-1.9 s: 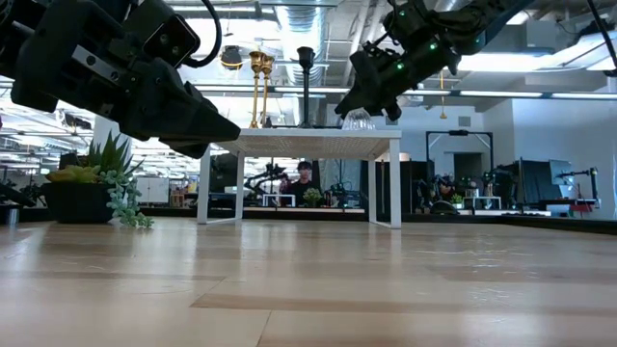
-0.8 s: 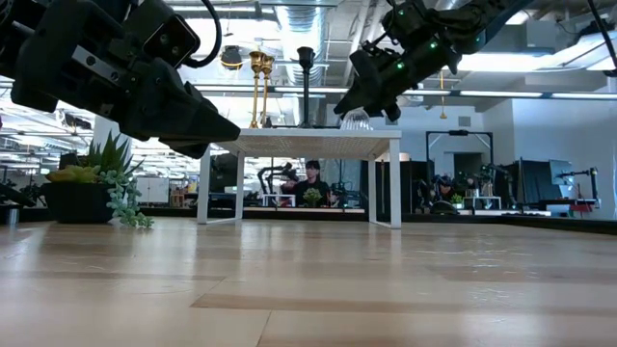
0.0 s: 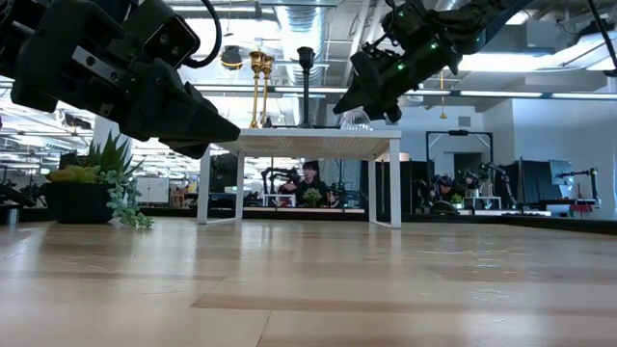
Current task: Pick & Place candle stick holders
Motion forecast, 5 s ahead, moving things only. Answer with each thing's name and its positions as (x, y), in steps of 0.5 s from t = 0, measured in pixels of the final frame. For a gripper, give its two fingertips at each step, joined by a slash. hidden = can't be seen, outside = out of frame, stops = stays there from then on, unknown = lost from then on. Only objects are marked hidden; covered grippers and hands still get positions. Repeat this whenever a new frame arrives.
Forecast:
robot's left gripper: (232, 131)/(232, 131) (232, 131)/(232, 131) (232, 131)/(232, 131) (227, 129)/(227, 129) (216, 124)/(216, 124) stops
robot's right gripper: (334, 112)/(343, 121) (332, 97)/(342, 107) (338, 70)/(347, 81) (353, 33)/(356, 45) (369, 51)/(369, 52) (407, 35)/(407, 35) (440, 7)/(440, 7) (465, 30)/(465, 30) (488, 29)/(488, 29) (489, 45)/(489, 45) (480, 71)/(480, 71)

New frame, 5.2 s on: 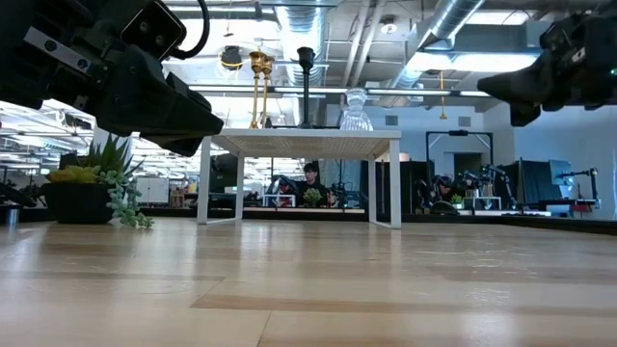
robot's left gripper: (214, 122)/(214, 122) (213, 124)/(213, 124) (213, 124)/(213, 124) (214, 122)/(214, 122) (227, 81)/(227, 80) outside (243, 41)/(243, 40) outside outside (150, 0)/(149, 0) outside

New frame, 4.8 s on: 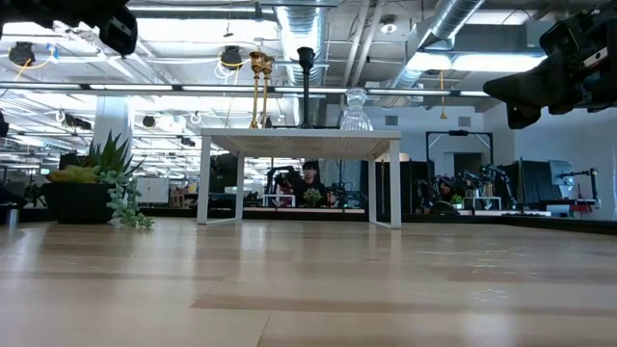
robot's left gripper: outside (142, 43)/(142, 43) (152, 81)/(152, 81) (147, 105)/(147, 105) (145, 128)/(145, 128) (141, 150)/(141, 150) (148, 116)/(147, 116) (150, 88)/(150, 88) stops

